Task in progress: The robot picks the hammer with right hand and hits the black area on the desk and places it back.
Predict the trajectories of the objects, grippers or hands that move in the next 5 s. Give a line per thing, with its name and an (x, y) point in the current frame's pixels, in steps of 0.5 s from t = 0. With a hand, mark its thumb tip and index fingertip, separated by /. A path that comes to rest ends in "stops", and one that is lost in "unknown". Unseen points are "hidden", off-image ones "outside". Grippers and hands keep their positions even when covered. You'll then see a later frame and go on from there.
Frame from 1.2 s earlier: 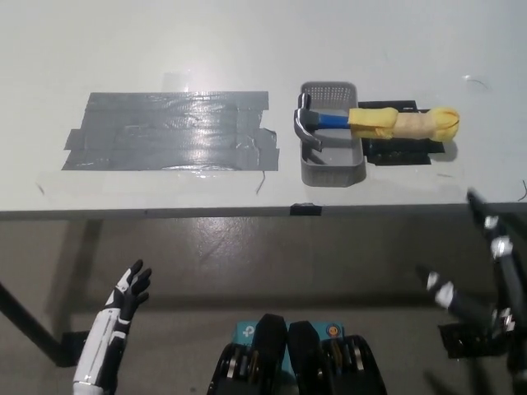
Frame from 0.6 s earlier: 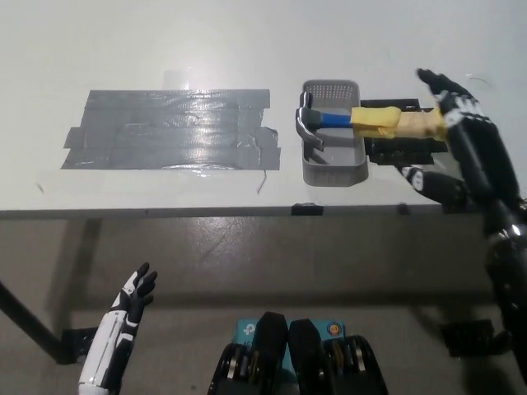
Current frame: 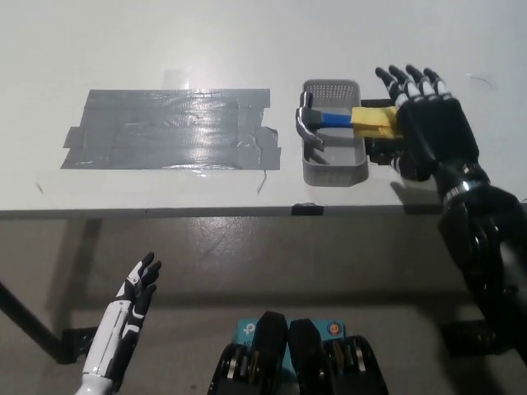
claw hammer with yellow-wrapped blue handle: (379, 123) (379, 123) (379, 123) (379, 123) (379, 123) (380, 123) (384, 122) (403, 120) (427, 119) (453, 65) (468, 72)
left robot hand: (154, 286)/(152, 254) (154, 286)/(152, 254) (157, 289)/(153, 253) (160, 294)/(154, 253) (162, 293)/(155, 251) (164, 293)/(156, 251) (166, 291)/(157, 250) (160, 283)/(158, 245) (158, 282)/(158, 244) (159, 281)/(158, 242) (157, 278)/(156, 238)
right robot hand: (392, 160)/(379, 71) (388, 152)/(377, 61) (382, 152)/(373, 68) (373, 151)/(364, 73) (371, 150)/(367, 79) (375, 148)/(375, 92) (382, 145)/(384, 103) (394, 149)/(400, 96) (422, 147)/(431, 102) (438, 106)/(428, 74) (457, 116)/(453, 74)

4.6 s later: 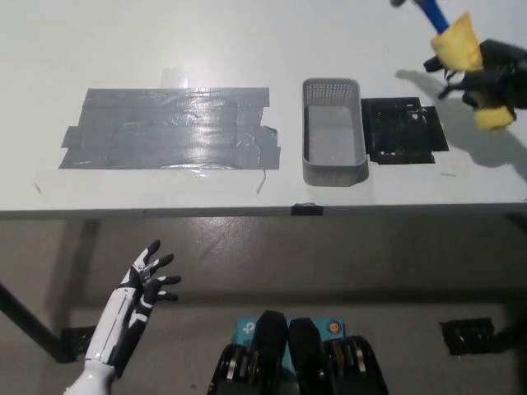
claw hammer with yellow-wrapped blue handle: (458, 52) (471, 77) (481, 101) (485, 89) (496, 23) (453, 118) (441, 143) (450, 100) (450, 126) (450, 137) (450, 137)
left robot hand: (159, 281)/(158, 242) (157, 277)/(155, 236) (156, 275)/(153, 232) (158, 275)/(153, 231) (149, 274)/(154, 231) (149, 275)/(155, 230) (148, 274)/(154, 230) (148, 275)/(154, 231) (148, 275)/(153, 231) (149, 270)/(155, 227) (154, 247)/(159, 206)
right robot hand: (441, 96)/(427, 67) (461, 121)/(459, 76) (478, 143)/(485, 86) (482, 132)/(481, 80) (492, 70)/(478, 34) (468, 163)/(458, 109) (443, 175)/(444, 130) (449, 122)/(440, 79) (458, 120)/(453, 66) (450, 109)/(451, 27) (426, 159)/(439, 50)

